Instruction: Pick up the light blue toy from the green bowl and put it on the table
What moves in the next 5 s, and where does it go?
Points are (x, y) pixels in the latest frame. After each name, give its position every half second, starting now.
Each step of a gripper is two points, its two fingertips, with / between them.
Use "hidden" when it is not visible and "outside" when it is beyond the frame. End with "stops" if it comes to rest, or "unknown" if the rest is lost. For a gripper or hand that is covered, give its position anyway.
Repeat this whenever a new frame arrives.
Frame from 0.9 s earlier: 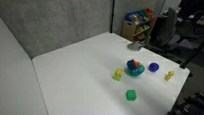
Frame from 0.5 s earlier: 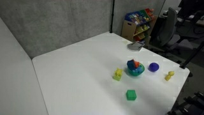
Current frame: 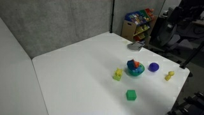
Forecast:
light blue toy: (137, 69) (137, 69) (137, 69) (137, 69) (137, 69) (137, 69) (137, 69) (138, 69) (137, 69) (135, 68) (136, 65)
gripper: (183, 29)/(169, 32) (165, 40)/(153, 44) (155, 48)/(146, 52) (151, 58)/(143, 62) (150, 63)/(142, 67) (145, 62)/(137, 66) (141, 64)/(134, 68) (141, 68)/(134, 71) (141, 70)/(135, 72) (139, 67)/(135, 68) (139, 63)/(136, 64)

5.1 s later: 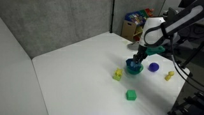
light blue toy: (136, 64) (146, 64) (156, 64) (161, 68) (161, 75) (160, 76) stops
gripper: (140, 63)/(137, 64) (148, 61)/(146, 62) (161, 60)/(158, 62) (165, 66)/(163, 68) (165, 72)/(163, 74) (164, 73)/(161, 76) (162, 68)/(157, 76) (158, 64)/(153, 72) (154, 61)/(147, 67) (158, 54)/(149, 59) (164, 49)/(155, 53)

